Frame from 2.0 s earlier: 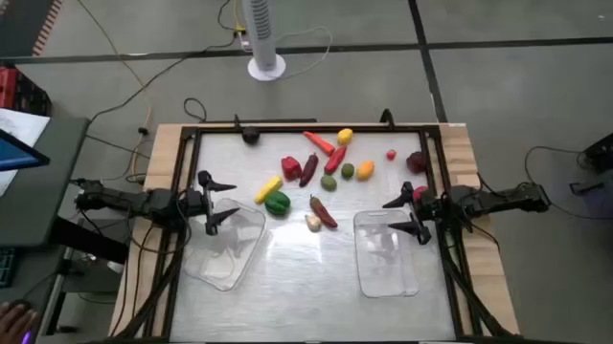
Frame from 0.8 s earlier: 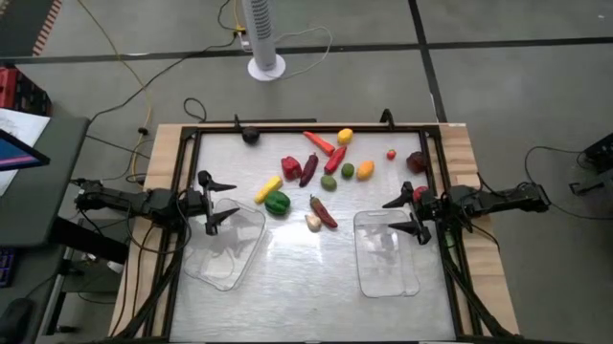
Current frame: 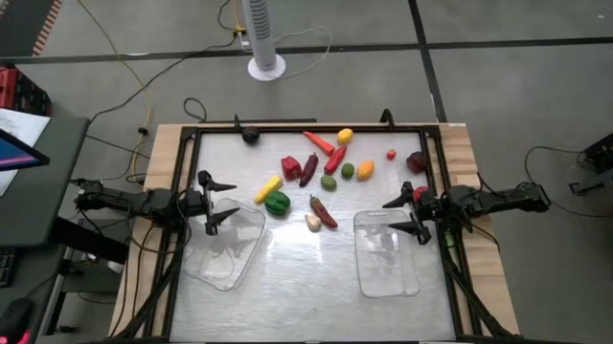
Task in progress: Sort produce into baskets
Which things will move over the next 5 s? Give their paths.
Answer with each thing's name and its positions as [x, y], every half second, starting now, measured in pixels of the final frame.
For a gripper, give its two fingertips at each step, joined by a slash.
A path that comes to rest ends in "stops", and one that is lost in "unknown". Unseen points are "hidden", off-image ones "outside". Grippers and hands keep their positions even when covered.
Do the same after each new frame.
robot's left gripper: [237, 189]/[240, 208] [237, 189]/[240, 208] [238, 192]/[239, 209] [240, 201]/[236, 217] [227, 198]/[221, 219] [218, 196]/[209, 217] [239, 176]/[240, 191] [267, 161]/[278, 173] [286, 160]/[296, 174] [286, 147]/[296, 166] [287, 152]/[297, 170]
robot's right gripper: [387, 225]/[382, 207] [387, 225]/[382, 207] [388, 225]/[382, 206] [388, 223]/[381, 208] [388, 223]/[381, 208] [386, 199]/[385, 185] [385, 205]/[382, 191] [383, 209]/[381, 193] stops

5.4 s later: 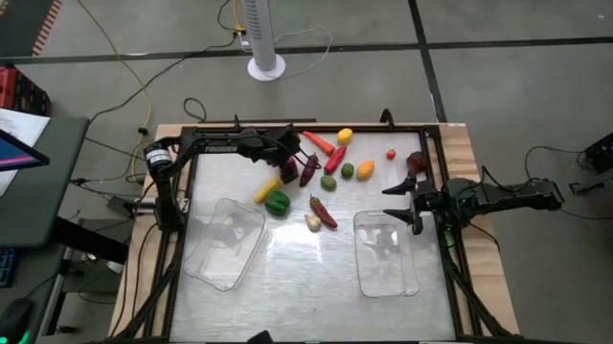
red bell pepper: [288, 170] [288, 168] [290, 205] [303, 252] [322, 288] [338, 316] [339, 316] [339, 316] [340, 315] [334, 297] [298, 261]
robot's left gripper: [283, 154]/[292, 171] [283, 159]/[287, 168] [281, 176]/[283, 184] [279, 200]/[282, 207] [296, 283]/[297, 297] [323, 283]/[326, 305] [340, 296]/[339, 327] [341, 300]/[341, 330] [339, 300]/[338, 326] [341, 297]/[341, 314] [283, 241]/[288, 257]

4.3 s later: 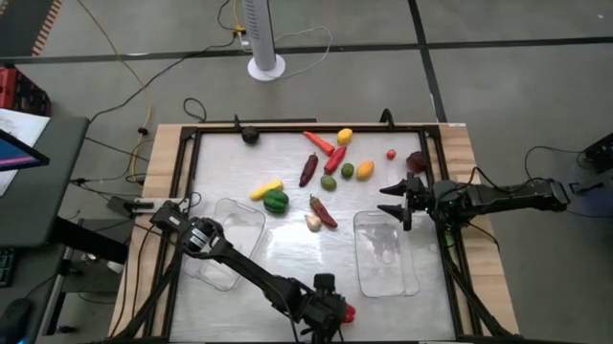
red bell pepper: [342, 313] [322, 272] [263, 244] hidden hidden hidden hidden [231, 234] stops
robot's left gripper: [340, 302]/[340, 319] [316, 262]/[319, 279] [249, 232]/[257, 247] [224, 225]/[234, 236] [230, 222]/[239, 234] [232, 216]/[240, 229] [227, 220]/[239, 239] [237, 205]/[251, 225] [266, 186]/[278, 205] [276, 187]/[283, 209] [277, 190]/[278, 210]

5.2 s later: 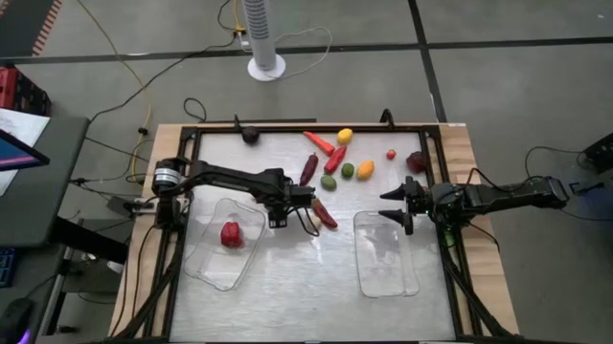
green bell pepper: hidden hidden [247, 212] hidden [245, 233] stops
yellow corn cob: hidden hidden [267, 189] [267, 189] [267, 189] [267, 190] [267, 191] [266, 192] [264, 196] [260, 203] [240, 217]
robot's left gripper: [277, 190]/[278, 207] [278, 185]/[283, 204] [243, 206]/[253, 225] [234, 205]/[249, 228] [262, 174]/[273, 194] [266, 173]/[277, 189] [265, 176]/[275, 191] [270, 187]/[274, 195] [272, 181]/[275, 186] [278, 202]/[280, 208] [242, 210]/[251, 225]

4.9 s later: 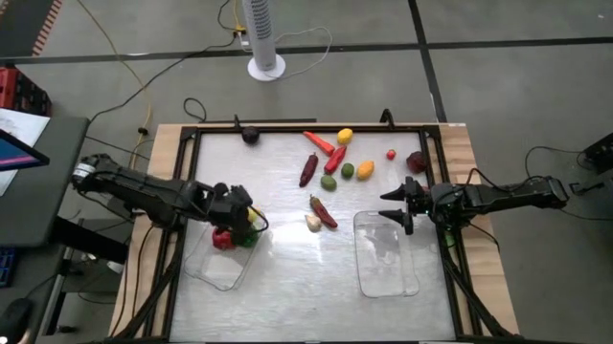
yellow corn cob: [243, 216] [227, 220] stops
robot's left gripper: [245, 210]/[252, 221] [248, 187]/[261, 201] [250, 153]/[266, 164] [251, 134]/[270, 146] [246, 129]/[265, 139] [243, 131]/[260, 140] [248, 134]/[258, 139] [264, 143]/[271, 151] [255, 206]/[259, 216] [231, 218]/[241, 232] [243, 205]/[255, 221]

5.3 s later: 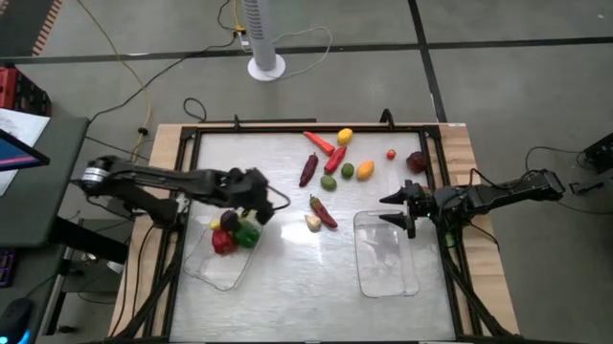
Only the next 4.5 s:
red bell pepper: [224, 242] [224, 242] [224, 242] [224, 242] [224, 242] [224, 242] [223, 243] [218, 247] [214, 252] [212, 254]
dark red chili pepper: [308, 170] [308, 170] [308, 170] [305, 173] [285, 190] [266, 207] [248, 224] [240, 239] [232, 254] [229, 260]
robot's left gripper: [259, 187]/[272, 203] [290, 166]/[304, 180] [301, 160]/[315, 172] [303, 165]/[310, 172] [302, 171]/[306, 174] [289, 184]/[291, 188] [240, 227]/[243, 232] [223, 220]/[234, 234] [280, 206]/[288, 222] [312, 206]/[316, 226]

